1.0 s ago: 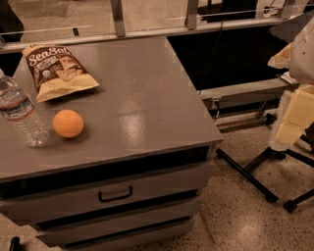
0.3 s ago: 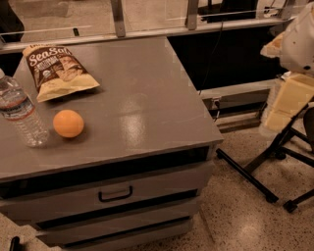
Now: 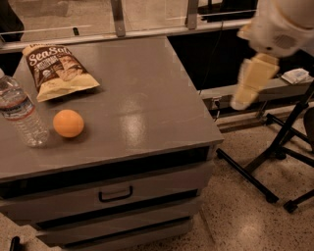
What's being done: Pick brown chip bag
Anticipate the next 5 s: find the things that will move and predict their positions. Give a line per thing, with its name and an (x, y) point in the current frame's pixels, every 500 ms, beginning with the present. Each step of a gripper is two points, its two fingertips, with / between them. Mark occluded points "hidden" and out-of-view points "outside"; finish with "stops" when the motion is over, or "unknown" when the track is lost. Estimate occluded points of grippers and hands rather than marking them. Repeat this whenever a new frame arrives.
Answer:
robot gripper: (237, 106)/(239, 34) (195, 79)/(202, 22) (154, 66)/(166, 25) (151, 70)/(162, 30) (142, 72)/(154, 32) (126, 75)/(138, 35) (107, 79)/(117, 39) (89, 83)/(96, 42) (87, 84)/(95, 46) (81, 89)/(92, 51) (73, 94)/(80, 60)

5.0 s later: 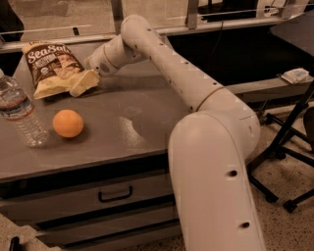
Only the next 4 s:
brown chip bag: (56, 70) (53, 69) (50, 70) (47, 70) (48, 64) (45, 44) (28, 3) (39, 4) (51, 4)
robot gripper: (73, 94)/(80, 60) (71, 93)/(76, 66) (70, 91)/(74, 71) (71, 89)/(73, 77) (71, 79)/(72, 69) (66, 54)/(67, 44) (54, 8)/(54, 0) (66, 10)/(66, 1) (77, 11)/(77, 2)

